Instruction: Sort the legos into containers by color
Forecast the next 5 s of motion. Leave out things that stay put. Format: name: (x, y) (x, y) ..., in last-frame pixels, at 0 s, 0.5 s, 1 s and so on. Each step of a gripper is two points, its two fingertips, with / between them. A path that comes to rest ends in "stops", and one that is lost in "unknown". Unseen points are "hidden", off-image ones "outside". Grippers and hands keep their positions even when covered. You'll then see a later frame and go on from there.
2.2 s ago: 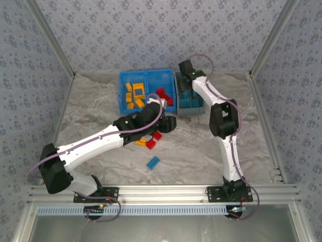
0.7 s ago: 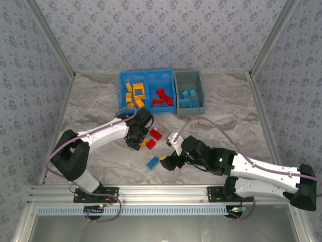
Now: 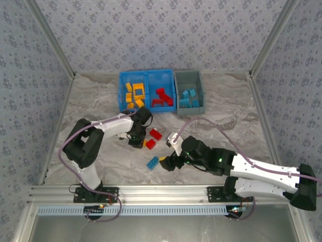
yellow lego brick: (141, 142) (135, 121) (128, 100) (130, 102) hidden hidden hidden (128, 104) stops
long blue lego brick: (153, 163) (153, 163) (153, 163) (153, 163) (153, 163) (153, 163) (153, 163) (152, 161) (151, 155) (166, 130) hidden
robot's left gripper: (140, 146)/(141, 141) (134, 121)/(136, 117) (122, 96)/(126, 94) (123, 97)/(126, 97) (122, 100)/(128, 100) (125, 91)/(135, 90) (129, 128)/(142, 129) (121, 144)/(131, 144) (121, 147)/(131, 146) (132, 146)/(142, 144) (158, 122)/(168, 121)
robot's right gripper: (160, 159)/(170, 146) (164, 147)/(175, 137) (155, 123)/(169, 116) (153, 123)/(167, 115) (154, 126)/(167, 119) (156, 134)/(169, 126) (155, 169)/(164, 155) (154, 166)/(162, 153) (151, 159)/(156, 153) (166, 134)/(172, 131) (188, 91)/(193, 90)

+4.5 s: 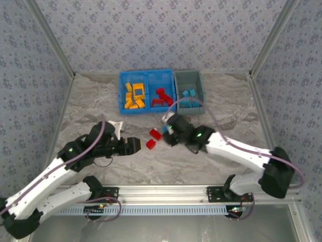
long blue lego brick: (166, 130) hidden (182, 89) stops
long red lego brick: (155, 135) (155, 135) (155, 135) (155, 135) (155, 135) (155, 135) (159, 124) (158, 105) hidden hidden (153, 95)
robot's left gripper: (131, 146)/(141, 144) (157, 122)/(168, 121) (166, 118)/(176, 118) (164, 117)/(176, 117) (146, 132)/(158, 127) (149, 137)/(157, 132) (154, 129)/(158, 127) (155, 88)/(159, 87) (154, 90)/(158, 90) (153, 90)/(161, 90) (140, 87)/(151, 85)
robot's right gripper: (165, 135)/(170, 132) (188, 91)/(193, 90) (183, 82)/(189, 82) (180, 86)/(189, 86) (176, 97)/(189, 94) (179, 135)/(192, 130) (177, 135)/(190, 129) (166, 114)/(180, 110) (169, 113)/(182, 109) (171, 117)/(185, 113) (162, 140)/(174, 132)

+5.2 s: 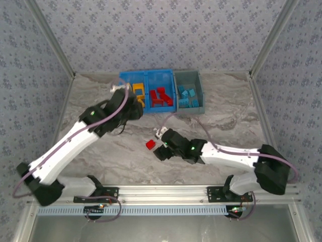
small red lego brick: (150, 144) (150, 144) hidden hidden hidden hidden hidden hidden (167, 90) stops
robot's left gripper: (127, 109)/(139, 107) (116, 147)/(125, 145) (115, 152)/(124, 149) (117, 152)/(126, 149) (133, 127)/(143, 125) (141, 110)/(149, 107) (143, 110)/(151, 108) (140, 109)/(149, 107) (130, 118)/(139, 115) (111, 135)/(129, 130) (84, 133)/(103, 128)
robot's right gripper: (157, 150)/(168, 140) (147, 151)/(158, 142) (146, 146)/(154, 141) (148, 145)/(153, 141) (155, 101)/(161, 98) (159, 87)/(165, 84) (161, 91)/(168, 86) (157, 84)/(166, 78) (175, 86)/(188, 83) (201, 130)/(221, 129) (229, 126)/(248, 133)

